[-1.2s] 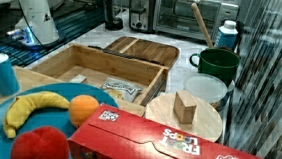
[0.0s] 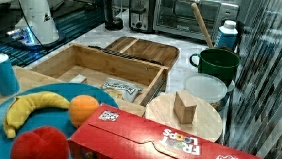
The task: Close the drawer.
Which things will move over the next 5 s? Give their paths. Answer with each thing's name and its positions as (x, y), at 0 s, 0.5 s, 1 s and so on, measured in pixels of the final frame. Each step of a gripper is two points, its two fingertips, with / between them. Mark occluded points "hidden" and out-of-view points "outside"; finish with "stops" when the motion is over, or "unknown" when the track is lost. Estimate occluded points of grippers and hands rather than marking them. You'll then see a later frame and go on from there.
wooden drawer with black handle: (98, 80) (98, 80) (98, 80) (98, 80) (98, 80) (98, 80) (98, 80) (93, 85) (84, 92) (75, 101) (60, 114)
black robot gripper: outside outside outside outside outside (137, 51)/(138, 50) (131, 56)/(133, 55) (124, 62)/(126, 61) (117, 69)/(118, 68) (108, 76)/(110, 75) (97, 87)/(99, 85)

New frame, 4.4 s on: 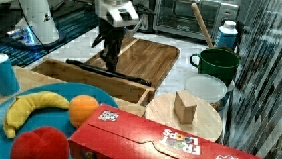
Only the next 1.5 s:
wooden drawer with black handle: (78, 98) (63, 112) (54, 119) (54, 119)
black robot gripper: (111, 74)/(112, 73) (99, 85)/(101, 83) (93, 91)/(95, 90) (93, 92)/(95, 90)

